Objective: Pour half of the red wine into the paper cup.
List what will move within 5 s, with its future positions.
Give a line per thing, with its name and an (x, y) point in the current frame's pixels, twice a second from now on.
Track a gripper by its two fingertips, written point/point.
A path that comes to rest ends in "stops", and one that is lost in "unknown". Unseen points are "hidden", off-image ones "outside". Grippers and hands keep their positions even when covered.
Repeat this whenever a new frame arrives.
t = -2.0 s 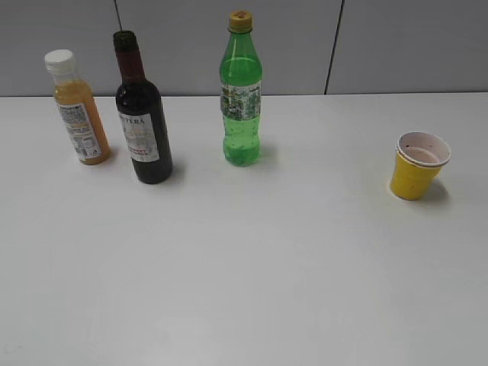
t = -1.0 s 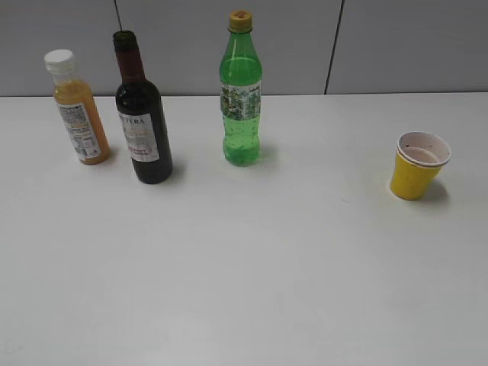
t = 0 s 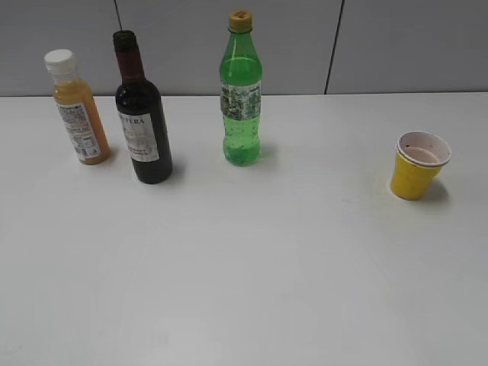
robot's right gripper: outside outside outside outside outside (484, 145)/outside (439, 220)/(484, 217) (417, 209)/(457, 204) (404, 196)/(442, 191) (399, 184)/(436, 178) (393, 185)/(428, 180)

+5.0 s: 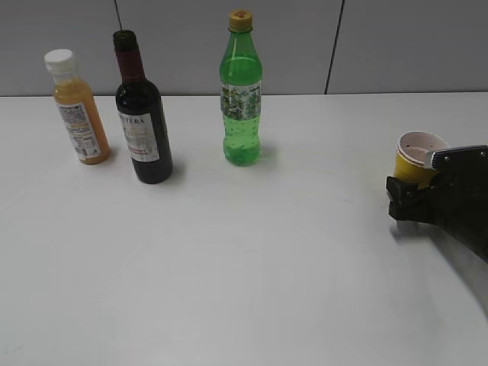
yellow paper cup: (419, 165) (419, 165) (417, 165) (416, 165) (380, 163) (313, 177) (259, 198) (245, 209) (243, 214) stops
robot's right gripper: (392, 185)/(427, 179) (390, 188)/(425, 182) (389, 179)/(424, 173) (392, 179)/(421, 174) (357, 180)/(379, 169) (296, 195)/(307, 178) (231, 228)/(239, 206) (225, 234)/(232, 212) (227, 250)/(234, 218) (224, 245)/(230, 215) (228, 257)/(234, 222)

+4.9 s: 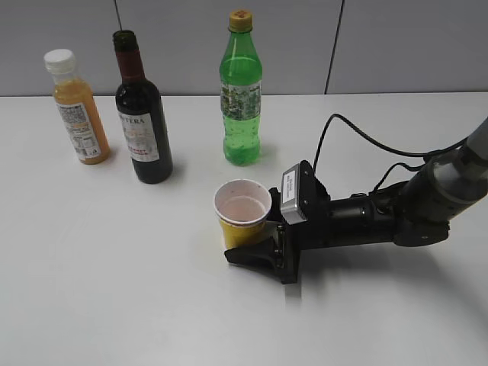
robot's right gripper: (227, 256)/(233, 221) (236, 254)/(243, 219) (261, 255)/(263, 221) (323, 210)/(332, 181) (472, 5)/outside outside outside outside outside outside outside

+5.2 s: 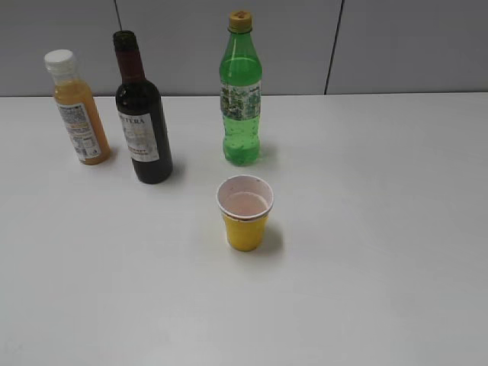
robot's left gripper: outside outside outside outside outside outside/(24, 144) (72, 145)/(106, 160) (75, 114)/(111, 131) (101, 109)/(132, 127) (121, 111)/(148, 129) (134, 105)/(160, 124)

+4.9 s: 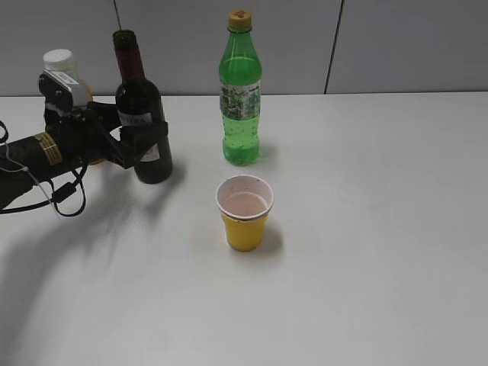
dark red wine bottle: (142, 114) (142, 114) (143, 114) (143, 114) (143, 114) (143, 114) (144, 114) (144, 114) (144, 114) (144, 112) (142, 93)
robot's left gripper: (134, 106)/(159, 124) (140, 106)/(164, 124) (149, 106)/(173, 124) (148, 105)/(172, 122) (147, 104)/(171, 121) (147, 104)/(171, 121) (148, 107)/(172, 123) (149, 106)/(174, 123) (149, 106)/(172, 121) (150, 105)/(173, 120) (149, 78)/(172, 99)

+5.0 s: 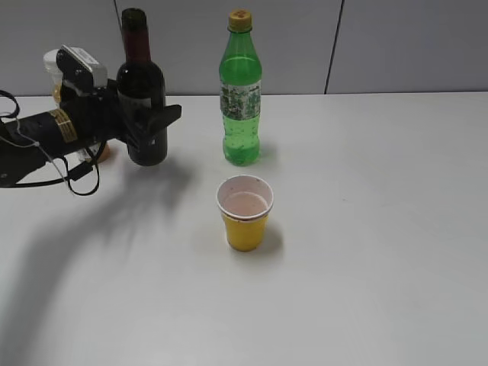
dark red wine bottle: (142, 93) (149, 88) (167, 113) (169, 129) (172, 140) (177, 152) (181, 155) (179, 149) (179, 145) stops
robot's left gripper: (149, 83)/(172, 103) (159, 78)/(178, 108) (172, 94)/(182, 130) (178, 111)/(182, 148) (183, 121)/(183, 158) (191, 134)/(185, 169) (195, 140)/(185, 174) (190, 131)/(179, 166) (187, 120)/(174, 154) (192, 121)/(178, 155) (190, 112)/(177, 147)

